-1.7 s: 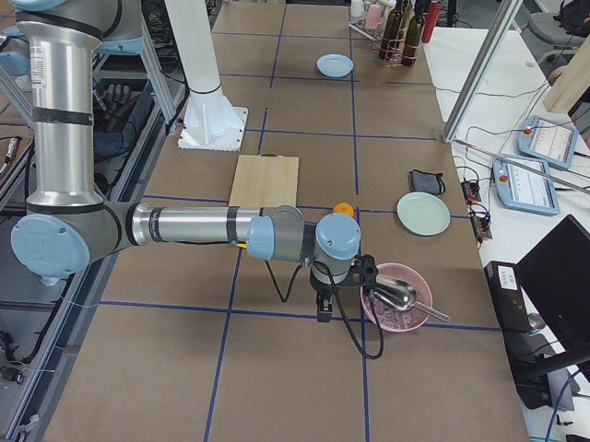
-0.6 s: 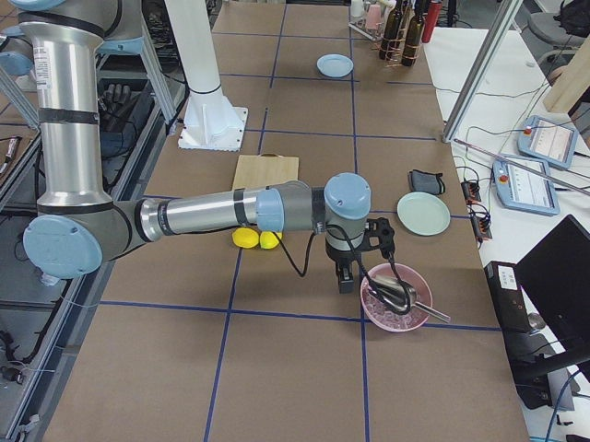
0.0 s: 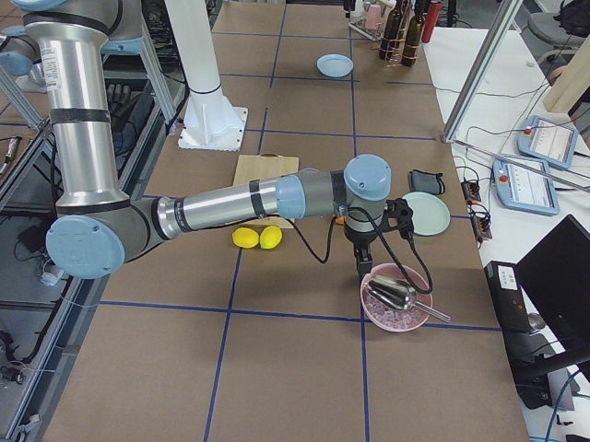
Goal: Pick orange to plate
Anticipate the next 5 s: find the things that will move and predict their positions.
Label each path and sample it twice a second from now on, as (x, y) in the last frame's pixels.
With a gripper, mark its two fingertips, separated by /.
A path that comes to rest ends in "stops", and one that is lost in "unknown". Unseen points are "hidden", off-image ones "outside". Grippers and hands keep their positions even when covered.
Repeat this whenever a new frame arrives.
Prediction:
light blue plate: (335, 65) (335, 65) (335, 65) (335, 65) (335, 65) (335, 64) (336, 58) (337, 51) (347, 64) (353, 80) (346, 103)
robot's left gripper: (351, 11)/(346, 18) (341, 29)/(339, 35) (334, 43)/(334, 50) (332, 49)/(332, 56) (333, 52)/(332, 59) (333, 55)/(333, 59) (333, 57)/(333, 57) (336, 44)/(336, 45) (349, 42)/(349, 42) (344, 76)/(345, 76) (333, 107)/(333, 107)
robot's right gripper: (355, 236)/(361, 268) (356, 233)/(362, 265) (358, 231)/(364, 263) (359, 230)/(364, 262) (359, 231)/(364, 262) (359, 231)/(364, 262) (360, 229)/(366, 260) (360, 229)/(366, 261) (361, 224)/(364, 255) (361, 199)/(361, 227) (358, 184)/(357, 209)

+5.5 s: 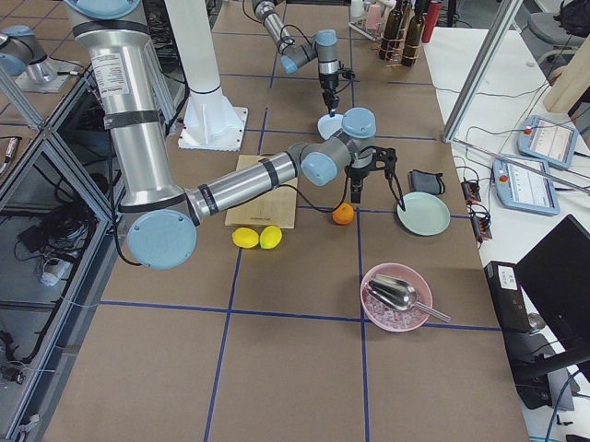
orange: (343, 214) (343, 214) (343, 214) (343, 214) (343, 214) (343, 214) (343, 213) (345, 194) (347, 174) (349, 155) (346, 133)
robot's left gripper: (331, 117)/(331, 117) (333, 102)/(339, 105) (342, 79)/(347, 85) (344, 75)/(348, 82) (343, 75)/(348, 81) (343, 75)/(348, 81) (343, 75)/(348, 81) (343, 75)/(348, 81) (345, 68)/(347, 75) (350, 49)/(349, 57) (350, 38)/(349, 47)
robot's right gripper: (358, 177)/(356, 201) (353, 179)/(351, 201) (344, 182)/(344, 203) (339, 191)/(340, 211) (340, 198)/(342, 217) (345, 200)/(347, 219) (344, 203)/(346, 222) (343, 204)/(345, 222) (348, 191)/(350, 207) (350, 149)/(351, 166) (345, 124)/(345, 139)

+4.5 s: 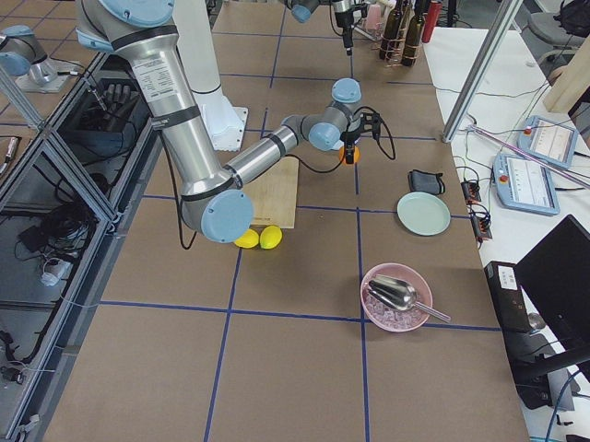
orange: (349, 154) (345, 131) (343, 129) (342, 129) (341, 129) (341, 129) hidden hidden (341, 129) stops
robot's left gripper: (350, 47)/(349, 56) (350, 38)/(348, 47) (350, 29)/(349, 38) (354, 16)/(351, 26) (356, 11)/(353, 22) outside/(350, 6) outside outside stops
robot's right gripper: (350, 146)/(350, 163) (345, 123)/(345, 138) (346, 119)/(347, 133) (341, 123)/(341, 135) (340, 117)/(340, 131) (350, 114)/(353, 129) (359, 138)/(366, 156) (362, 182)/(372, 205) (356, 249)/(367, 279) (346, 281)/(354, 316) (337, 295)/(341, 331)

